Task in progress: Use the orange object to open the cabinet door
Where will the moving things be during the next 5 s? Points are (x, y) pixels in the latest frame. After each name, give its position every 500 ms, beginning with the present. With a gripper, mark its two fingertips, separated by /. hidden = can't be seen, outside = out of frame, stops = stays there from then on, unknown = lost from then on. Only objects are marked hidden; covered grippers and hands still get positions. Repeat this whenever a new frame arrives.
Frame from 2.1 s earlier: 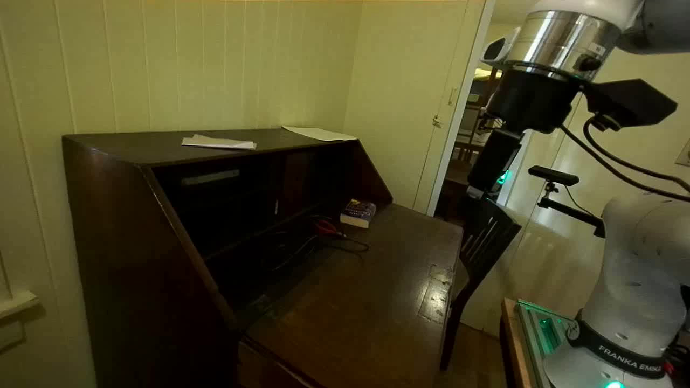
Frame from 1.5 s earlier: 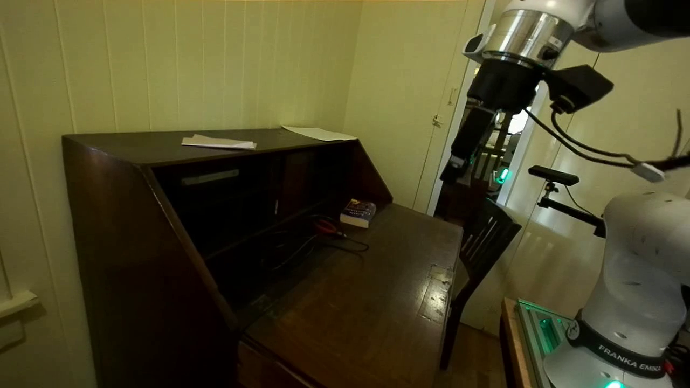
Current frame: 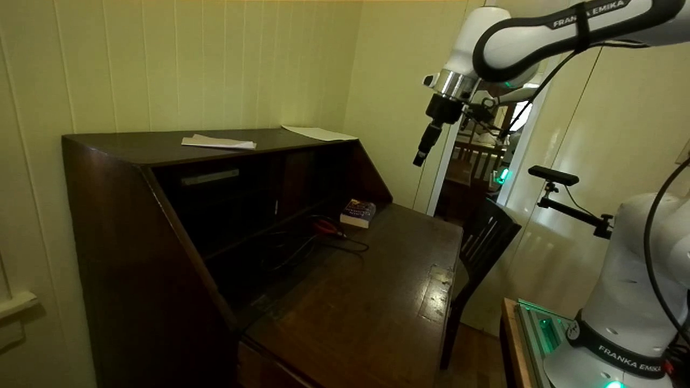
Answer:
orange-handled scissors: (329, 230) (329, 230) (329, 230) (329, 230) (329, 230) (329, 230) (329, 230) (330, 230) (339, 230) (364, 223) (369, 218)
gripper: (422, 157)/(417, 164) (401, 180)/(395, 186) (394, 184)/(386, 189) (379, 186)/(367, 193) (356, 204)/(341, 212) (351, 208)/(335, 216) (335, 222)/(319, 231) (333, 226)/(319, 232) (332, 228)/(323, 232) (363, 220)/(358, 227) (368, 216)/(368, 226)

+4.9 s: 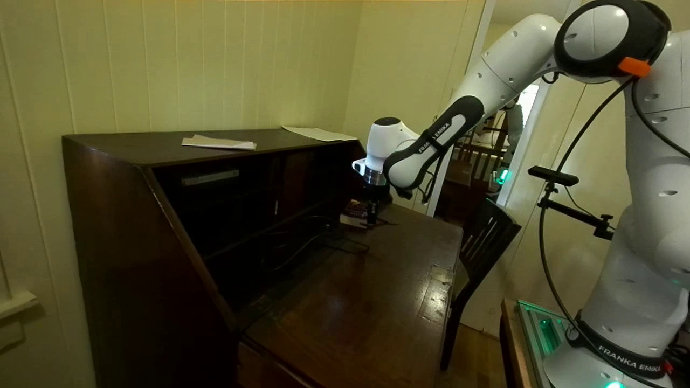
orange-handled scissors: (375, 221) (353, 211) (357, 216) (362, 223) (358, 223) (358, 235) (360, 240) stops
gripper: (371, 218)/(370, 227) (350, 206)/(351, 217) (327, 215)/(330, 224) (357, 222)/(365, 229) (353, 221)/(363, 229) (350, 233)/(363, 241) (364, 224)/(381, 235) (363, 203)/(372, 213) (373, 199)/(371, 209) (386, 201)/(374, 208) (398, 201)/(378, 205)

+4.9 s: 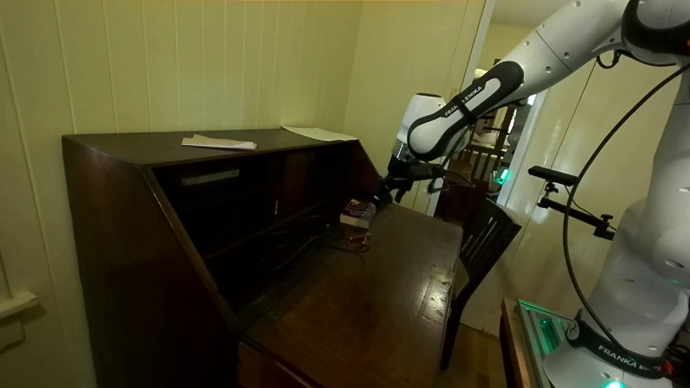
gripper: (396, 201)/(377, 205) (408, 200)/(384, 201) (406, 206)/(378, 209) (399, 219)/(370, 217) (383, 235)/(357, 227) (369, 239)/(345, 230) (365, 245)/(340, 236) (362, 247)/(338, 237) (354, 245)/(342, 240) (354, 244)/(342, 239) (362, 238)/(345, 224)

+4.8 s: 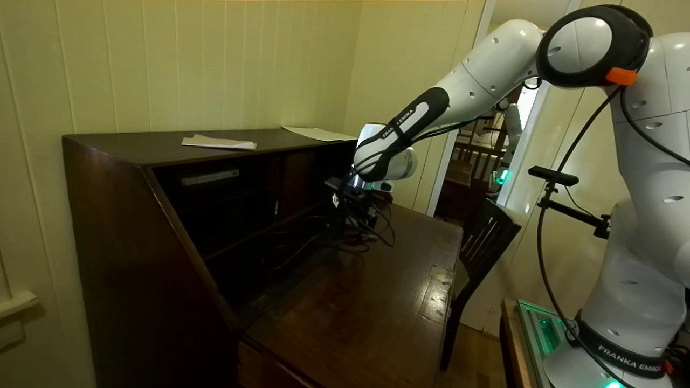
orange-handled scissors: (359, 239) (359, 239) (359, 239) (361, 240) (363, 241) (362, 235) (360, 222) (355, 209) (348, 197) (341, 193) (318, 185)
gripper: (359, 241)/(342, 231) (362, 236)/(349, 223) (360, 240)/(348, 228) (359, 243)/(349, 231) (354, 241)/(349, 233) (355, 240)/(347, 233) (368, 227)/(355, 221) (365, 209)/(348, 206) (355, 196)/(337, 196) (349, 195)/(331, 196) (325, 187)/(309, 186)

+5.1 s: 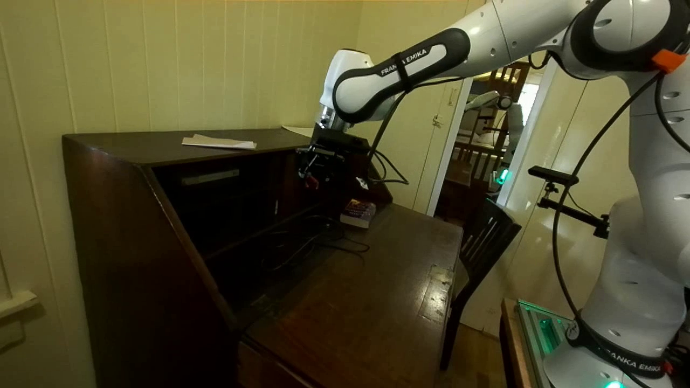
orange-handled scissors: (315, 184) (311, 196) (311, 206) (314, 213) (312, 211) (300, 208) (293, 205) (292, 204) (292, 204) (309, 215) (320, 225)
dark wooden cabinet door: (294, 183) (294, 183) (294, 183) (294, 183) (294, 183) (294, 183) (294, 183) (294, 183) (294, 183) (307, 186) (318, 189)
gripper: (320, 187)/(304, 185) (303, 203)/(288, 200) (317, 209)/(303, 208) (326, 218)/(313, 219) (318, 212)/(306, 214) (308, 209)/(296, 211) (302, 206)/(290, 208) (301, 206)/(289, 209) (302, 204)/(290, 207) (311, 216)/(297, 217) (339, 232)/(324, 232)

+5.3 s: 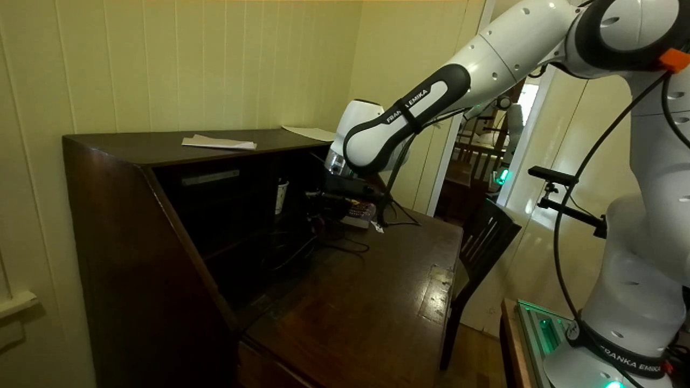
orange-handled scissors: (316, 225) (313, 205) (320, 198) (327, 198) (332, 198) (308, 190) (294, 172) (303, 172) (312, 168) (311, 124) (307, 105)
gripper: (326, 229)/(310, 227) (320, 210)/(305, 205) (323, 204)/(309, 195) (342, 207)/(330, 198) (339, 206)/(326, 197) (311, 199)/(297, 189) (296, 179)/(285, 165) (304, 185)/(295, 170) (314, 177)/(304, 163) (311, 136)/(303, 120) (308, 114)/(299, 99)

